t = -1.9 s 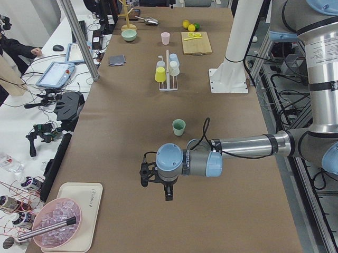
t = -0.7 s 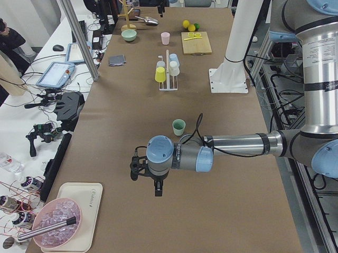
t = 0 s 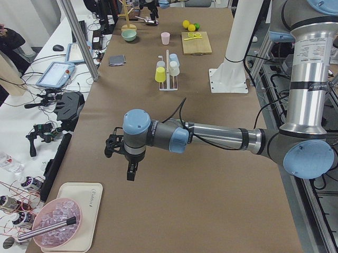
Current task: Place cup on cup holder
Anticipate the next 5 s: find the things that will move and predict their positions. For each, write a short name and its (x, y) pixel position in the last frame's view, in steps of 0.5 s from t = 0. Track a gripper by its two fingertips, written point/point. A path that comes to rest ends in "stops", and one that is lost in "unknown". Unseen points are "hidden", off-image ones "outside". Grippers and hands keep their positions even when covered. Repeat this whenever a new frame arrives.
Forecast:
pink cup: (165, 38) (165, 38) (165, 38) (165, 38) (165, 38) (165, 38) (165, 38) (166, 38) (166, 38) (163, 36) (160, 34)
robot's left gripper: (132, 178)/(136, 159) (131, 172)/(133, 155) (134, 164)/(133, 147) (139, 148)/(136, 133) (146, 142)/(144, 129) (154, 136)/(152, 124) (159, 129)/(158, 117) (160, 128)/(160, 116) (164, 131)/(164, 120) (168, 131)/(168, 120) (173, 133)/(172, 122)
robot's right gripper: (155, 22)/(157, 17) (154, 28)/(155, 22) (157, 34)/(157, 29) (157, 38)/(157, 33) (159, 40)/(159, 35) (161, 40)/(161, 35) (163, 41)/(163, 36) (165, 42)/(165, 36) (166, 42)/(166, 38) (166, 42)/(167, 38) (161, 38)/(162, 35)

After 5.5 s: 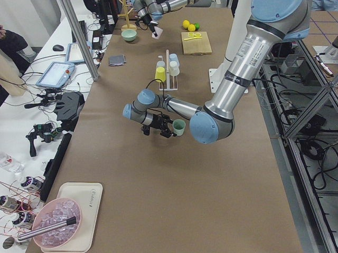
green cup: (179, 127) (179, 127) (180, 127) (171, 125) (153, 120) (136, 110) (118, 89) (101, 68) (112, 54) (128, 43) (143, 38)
pink cup: (157, 33) (153, 29) (149, 25) (148, 24) (150, 27) (152, 30) (154, 35) (157, 40) hidden hidden hidden
robot's left gripper: (176, 135)/(175, 124) (179, 134)/(178, 124) (183, 135)/(182, 127) (178, 134)/(176, 126) (157, 129)/(156, 120) (131, 123)/(131, 112) (107, 101)/(109, 89) (98, 77)/(104, 66) (105, 47)/(113, 37) (124, 36)/(132, 27) (139, 42)/(147, 34)
robot's right gripper: (156, 36)/(156, 36) (152, 33)/(152, 36) (147, 25)/(147, 32) (144, 17)/(140, 24) (150, 24)/(143, 28) (156, 24)/(147, 25) (163, 30)/(154, 30) (162, 36)/(153, 36) (161, 40)/(152, 39) (164, 44)/(155, 43) (164, 46)/(155, 45)

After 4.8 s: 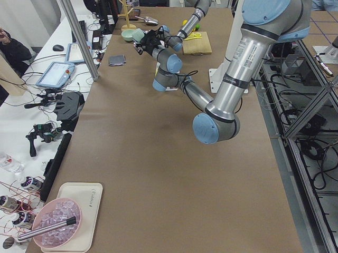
green cup: (138, 35) (151, 43) (162, 49) (168, 52) (170, 56) (171, 59) (171, 61) (172, 61) (174, 66) (175, 72) (176, 74)
robot's left gripper: (134, 40)/(142, 32) (146, 47)/(154, 40) (157, 53)/(164, 46) (163, 55)/(170, 48) (165, 60)/(172, 53) (165, 63)/(171, 57) (165, 64)/(172, 58) (166, 64)/(173, 58) (166, 62)/(175, 55) (163, 55)/(173, 47) (150, 42)/(160, 35)
robot's right gripper: (164, 45)/(155, 45) (165, 46)/(155, 45) (163, 43)/(151, 42) (161, 37)/(149, 38) (156, 30)/(145, 35) (147, 22)/(140, 32) (142, 22)/(141, 32) (147, 23)/(151, 31) (158, 32)/(163, 35) (168, 35)/(171, 34) (167, 29)/(165, 27)

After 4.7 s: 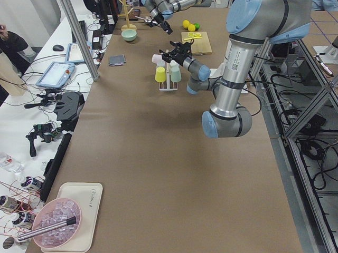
robot's left gripper: (159, 50)/(169, 42) (143, 39)/(153, 32) (114, 38)/(122, 31) (84, 49)/(90, 42) (64, 71)/(71, 63) (79, 105)/(83, 94) (109, 126)/(110, 115) (134, 142)/(134, 129) (138, 163)/(142, 147) (136, 185)/(141, 167) (136, 194)/(141, 175)
robot's right gripper: (169, 33)/(171, 31) (165, 28)/(162, 25) (163, 30)/(159, 28) (165, 29)/(160, 26) (165, 20)/(162, 16) (165, 12)/(165, 8) (165, 9)/(167, 5) stops

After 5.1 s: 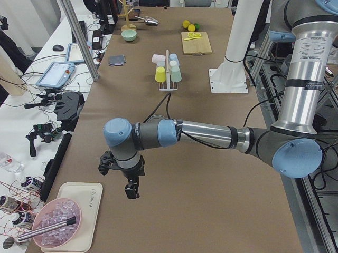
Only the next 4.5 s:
robot's left gripper: (137, 196)/(142, 176) (149, 203)/(152, 183) (161, 201)/(162, 181) (165, 200)/(166, 179) (154, 192)/(155, 172) (153, 188)/(153, 168) (159, 189)/(159, 170) (166, 195)/(166, 176) stops

